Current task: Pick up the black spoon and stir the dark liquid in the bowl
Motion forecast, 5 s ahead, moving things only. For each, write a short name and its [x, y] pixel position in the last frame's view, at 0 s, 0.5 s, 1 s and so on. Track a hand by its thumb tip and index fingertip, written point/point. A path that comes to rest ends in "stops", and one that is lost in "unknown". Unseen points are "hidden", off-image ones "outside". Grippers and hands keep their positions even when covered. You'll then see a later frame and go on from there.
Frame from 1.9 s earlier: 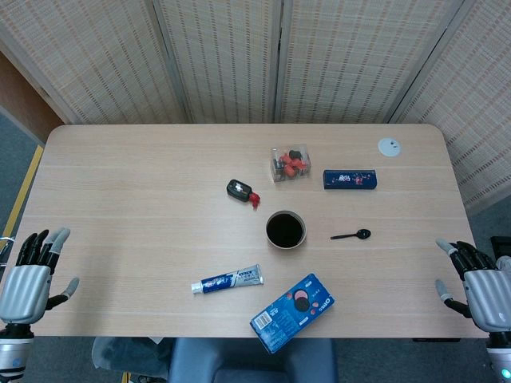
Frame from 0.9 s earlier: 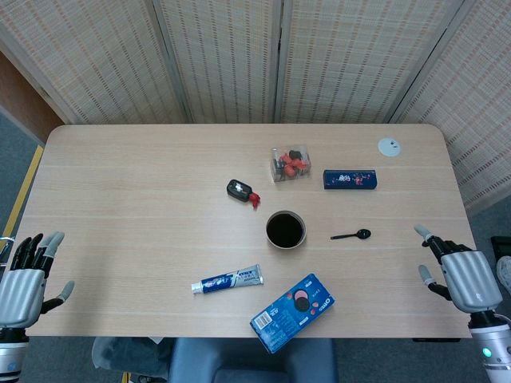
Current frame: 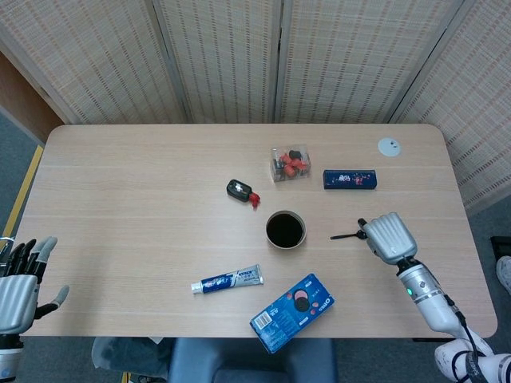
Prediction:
black spoon: [352, 235] [352, 235] [352, 235] [353, 235] [354, 235] [353, 234] [342, 229] [320, 222] [295, 220] [282, 222] [277, 229]
left robot hand: [67, 286]/[55, 238] [61, 290]/[48, 241] [59, 291]/[45, 243] [58, 291]/[44, 243] [57, 292]/[43, 244] [55, 293]/[41, 245] [55, 292]/[41, 244] [53, 293]/[39, 244] stops
right robot hand: [369, 241]/[361, 227] [350, 234]/[343, 223] [337, 237]/[330, 227] [332, 238]/[325, 229] [332, 238]/[326, 230] [332, 237]/[326, 230] [324, 233]/[319, 223] [303, 221]/[299, 214] [279, 214]/[275, 209] [267, 214]/[263, 209] [261, 223]/[257, 219]

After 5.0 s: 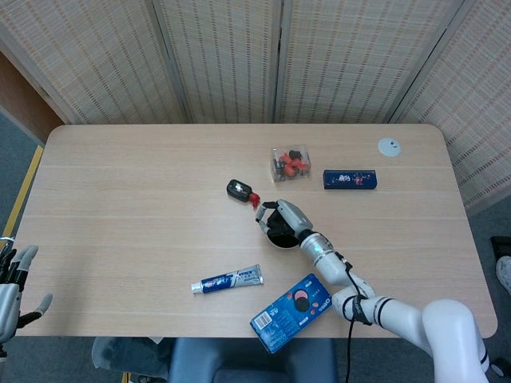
black spoon: [277, 229] [290, 231] [281, 225] [280, 229] [291, 223] [279, 227] [290, 231] [282, 227] [283, 229] [282, 236] [279, 237]
left robot hand: [51, 295]/[37, 247] [54, 294]/[41, 246] [54, 294]/[40, 246] [55, 294]/[42, 246] [55, 294]/[43, 246] [52, 295]/[39, 247] [54, 295]/[42, 247] [53, 296]/[40, 247] [54, 296]/[42, 247] [56, 296]/[45, 247] [60, 293]/[49, 244]
right robot hand: [261, 223]/[257, 219] [279, 227]/[275, 223] [267, 220]/[263, 216] [267, 227]/[263, 223] [282, 218]/[278, 214] [264, 223]/[260, 219] [279, 227]/[275, 223] [268, 222]/[264, 218] [271, 227]/[267, 223] [275, 241]/[270, 220] [293, 241]/[286, 201]

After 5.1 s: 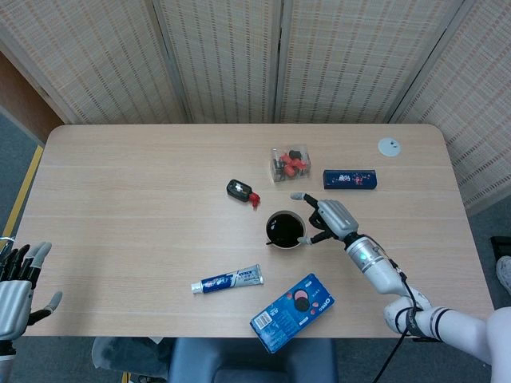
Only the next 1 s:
left robot hand: [61, 293]/[50, 243] [73, 286]/[64, 237] [77, 282]/[69, 233]
right robot hand: [299, 239]/[291, 196] [367, 231]/[363, 209] [433, 266]/[434, 242]

